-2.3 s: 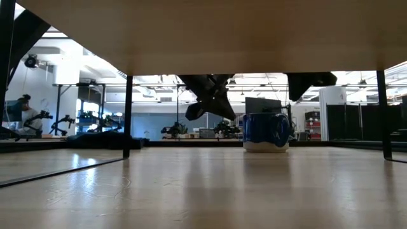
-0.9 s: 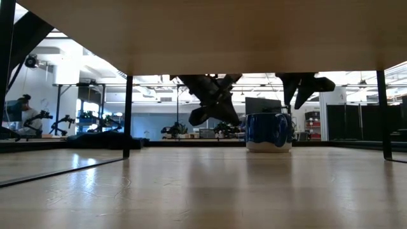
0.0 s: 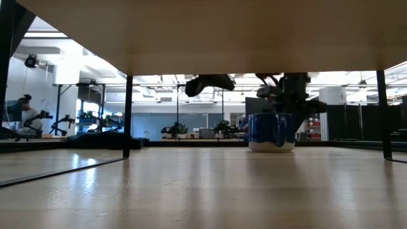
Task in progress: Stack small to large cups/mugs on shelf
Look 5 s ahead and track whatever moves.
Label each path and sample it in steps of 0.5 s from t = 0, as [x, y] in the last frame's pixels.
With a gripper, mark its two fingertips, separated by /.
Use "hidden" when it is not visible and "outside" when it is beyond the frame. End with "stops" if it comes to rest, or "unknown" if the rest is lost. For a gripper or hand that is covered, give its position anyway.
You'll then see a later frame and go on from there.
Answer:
left gripper: [231, 90]/[233, 87] [222, 89]/[224, 86] [212, 88]/[215, 86] [203, 87]/[206, 86] stops

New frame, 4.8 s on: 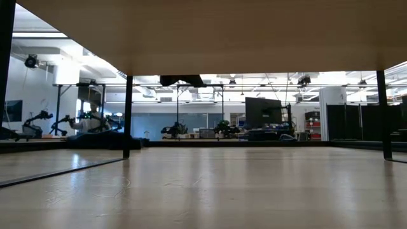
left gripper: [201, 88]/[204, 86] [201, 88]/[204, 86] [200, 85]/[203, 83] [197, 69]/[200, 67] outside outside outside outside [94, 35]/[95, 31] [97, 54]/[99, 50] [100, 66]/[101, 62]

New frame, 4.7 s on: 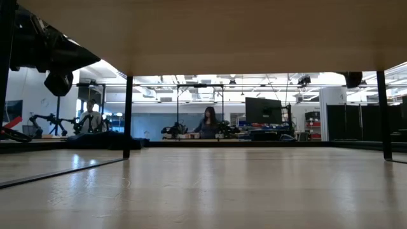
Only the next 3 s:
left gripper: [99, 61]/[100, 58] [101, 69]/[102, 65] [102, 72]/[103, 67] stops
right gripper: [313, 68]/[314, 65] [312, 78]/[312, 74] stops

